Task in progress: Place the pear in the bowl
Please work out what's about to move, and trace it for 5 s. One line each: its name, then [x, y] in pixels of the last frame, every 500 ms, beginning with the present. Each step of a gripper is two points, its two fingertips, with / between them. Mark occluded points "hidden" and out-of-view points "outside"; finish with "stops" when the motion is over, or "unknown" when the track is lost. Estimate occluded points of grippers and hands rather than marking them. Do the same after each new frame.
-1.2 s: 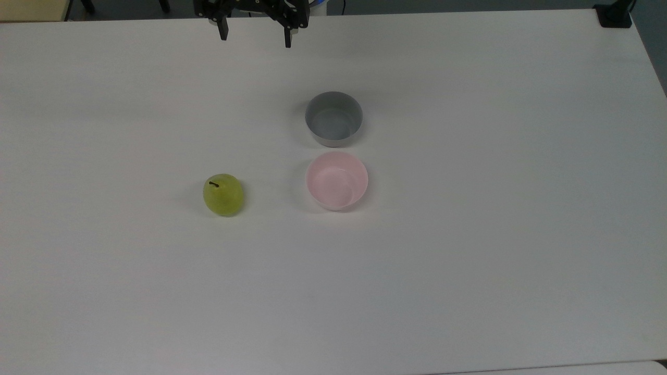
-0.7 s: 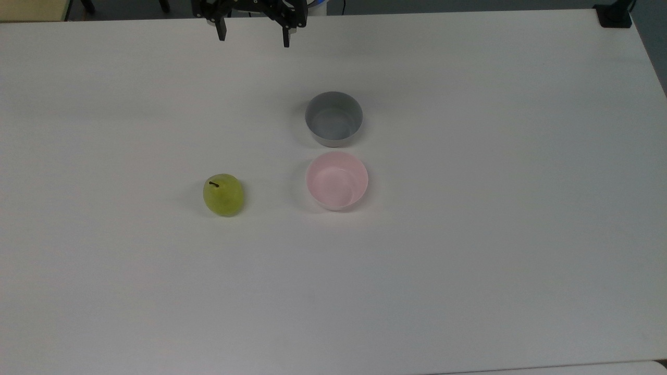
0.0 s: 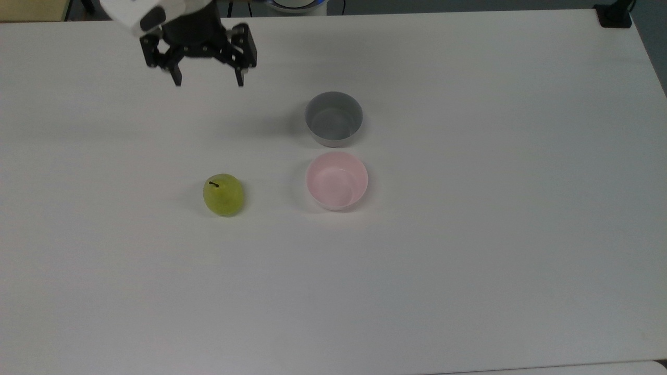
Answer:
green pear: [224, 195] [224, 195] [224, 195] [216, 183] [205, 168] [258, 130] [324, 139] [337, 159] [338, 173] stops
black two-finger gripper: [178, 85]/[241, 85] [186, 146]/[242, 146] [194, 184]/[247, 186] [189, 182]/[240, 185] [181, 168]/[229, 173] [232, 131]/[282, 133] [300, 140]/[347, 141] [314, 161]/[359, 161] [316, 175]/[359, 174] [311, 176]/[360, 175] [299, 163]/[353, 164]

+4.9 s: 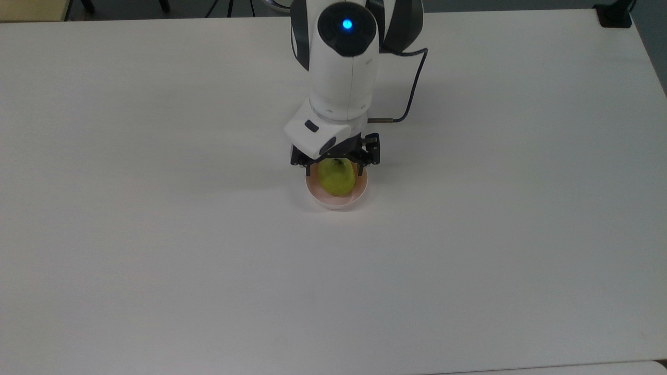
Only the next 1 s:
black two-finger gripper: [308, 176]/[361, 175] [263, 112]/[322, 117] [226, 47]/[290, 54]

